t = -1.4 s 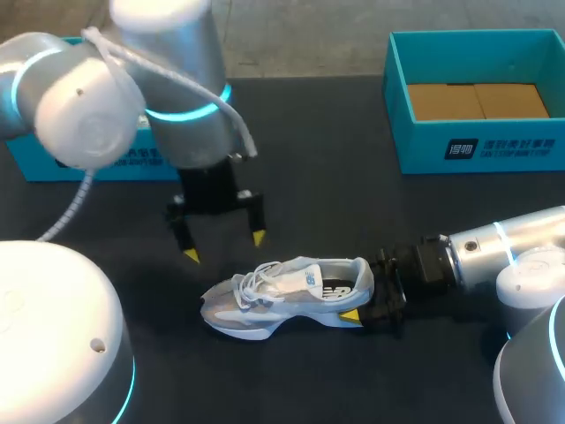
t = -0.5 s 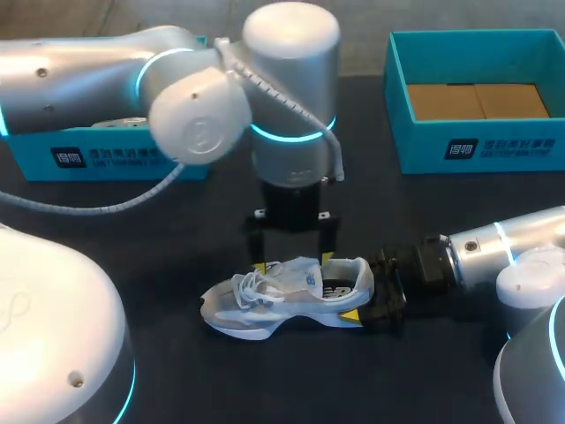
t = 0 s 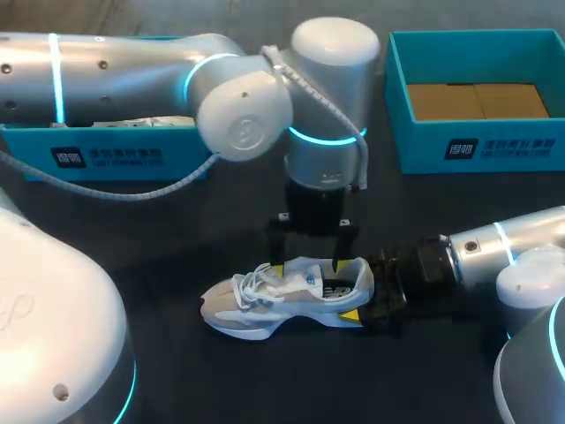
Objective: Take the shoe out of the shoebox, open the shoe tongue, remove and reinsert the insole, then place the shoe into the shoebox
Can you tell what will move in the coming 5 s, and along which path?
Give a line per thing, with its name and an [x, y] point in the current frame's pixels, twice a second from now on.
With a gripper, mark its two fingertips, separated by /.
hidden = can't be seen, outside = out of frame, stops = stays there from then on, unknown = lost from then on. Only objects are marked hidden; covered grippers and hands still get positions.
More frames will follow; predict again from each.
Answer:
robot's left gripper: [284, 273]/[332, 268] [286, 276]/[333, 277] [273, 278]/[315, 287] [272, 275]/[301, 281] [265, 271]/[289, 273] [272, 273]/[291, 274] [279, 271]/[281, 270] [235, 272]/[237, 271] [211, 291]/[214, 291] [203, 296]/[215, 293] [184, 266]/[235, 257]

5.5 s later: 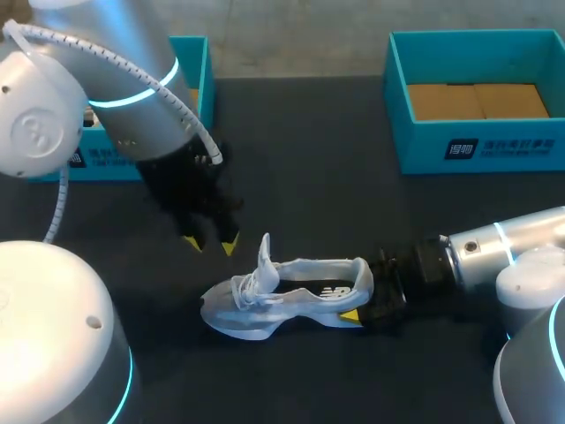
robot's left gripper: [206, 245]/[230, 249] [226, 247]/[226, 247] [241, 242]/[241, 242] [287, 236]/[287, 236] [321, 261]/[321, 262] [332, 266]/[332, 266] [332, 273]/[332, 273] [316, 293]/[316, 294] [305, 305]/[305, 305] [306, 307]/[305, 313] [310, 302]/[310, 314]

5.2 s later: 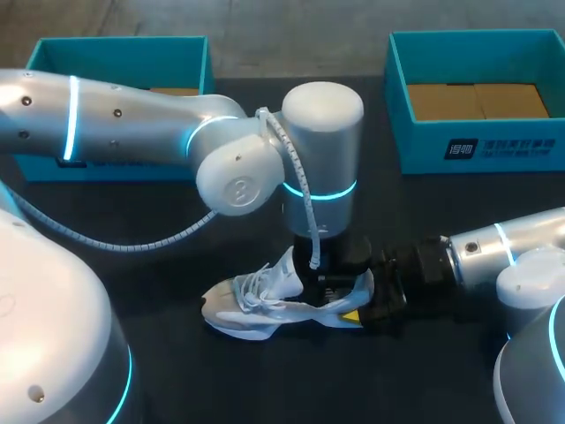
blue and black insole: [293, 299] [293, 299] [293, 297] [293, 295] [293, 292] stops
robot's left gripper: [311, 301]/[311, 313] [309, 291]/[310, 303] [310, 291]/[311, 295] [311, 289]/[312, 291] [305, 282]/[305, 283] [305, 280]/[304, 281] [301, 274]/[301, 275] [314, 265]/[310, 285] [325, 264]/[321, 291] [325, 265]/[326, 290] [330, 264]/[332, 288]

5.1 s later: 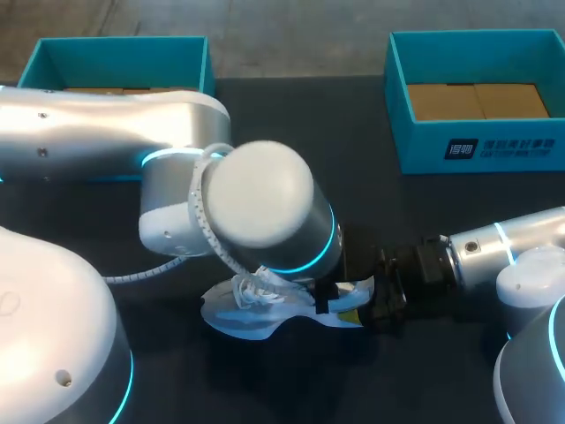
blue and black insole: [294, 288] [294, 288] [295, 287] [302, 284] [312, 278] [327, 254] [333, 241] [339, 229] [344, 213] [344, 206] [323, 196]
robot's left gripper: [331, 266]/[333, 289] [332, 264]/[335, 285] [330, 266]/[332, 280] [342, 275]/[342, 278] [362, 265]/[362, 268] [370, 238]/[370, 240] [380, 203]/[380, 205] [371, 199]/[371, 200] [379, 176]/[379, 178] [375, 153]/[375, 154] [348, 139]/[347, 138]

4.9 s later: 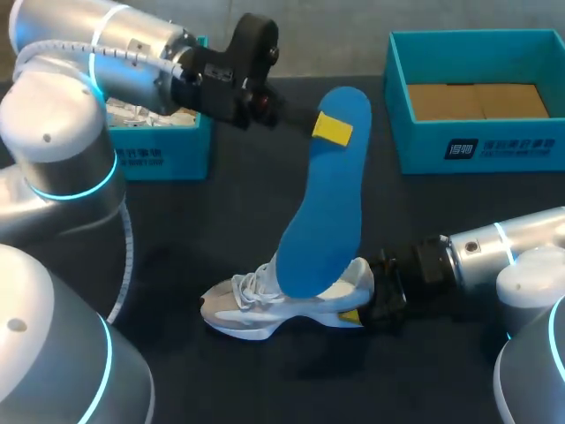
blue and black insole: [325, 199] [316, 185] [306, 172] [296, 170] [288, 164] [279, 165] [269, 175] stops
robot's left gripper: [350, 137]/[349, 136] [344, 120]/[343, 119] [333, 97]/[332, 96] [311, 89]/[310, 88] [310, 97]/[309, 96] [289, 93]/[288, 92] [282, 101]/[281, 101] stops
robot's right gripper: [338, 315]/[332, 279] [338, 315]/[332, 279] [338, 315]/[332, 279] [338, 315]/[332, 279] [338, 315]/[332, 279] [338, 315]/[332, 279] [338, 315]/[332, 279] [342, 319]/[336, 277] [358, 310]/[353, 268] [364, 295]/[359, 252] [359, 294]/[356, 250]

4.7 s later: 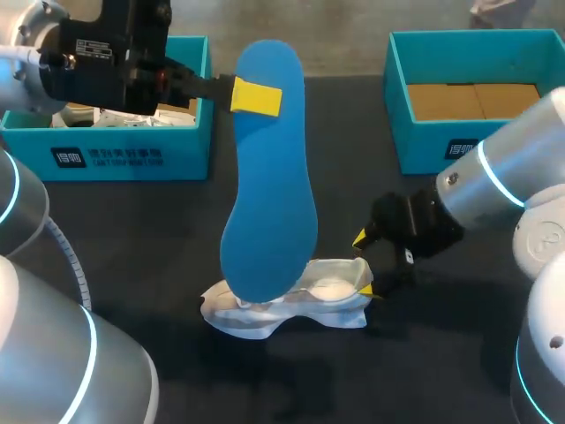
grey and white sneaker: [288, 299] [288, 299] [288, 299] [288, 299] [288, 299] [288, 299] [288, 299] [289, 296] [291, 291] [293, 276] [297, 268]
robot's right gripper: [362, 293]/[358, 250] [356, 295]/[354, 252] [353, 296]/[349, 253] [351, 296]/[347, 252] [342, 280]/[334, 237] [330, 277]/[322, 236] [322, 285]/[315, 246] [319, 272]/[318, 262] [323, 270]/[323, 268] [331, 265]/[332, 264] [337, 266]/[339, 265]

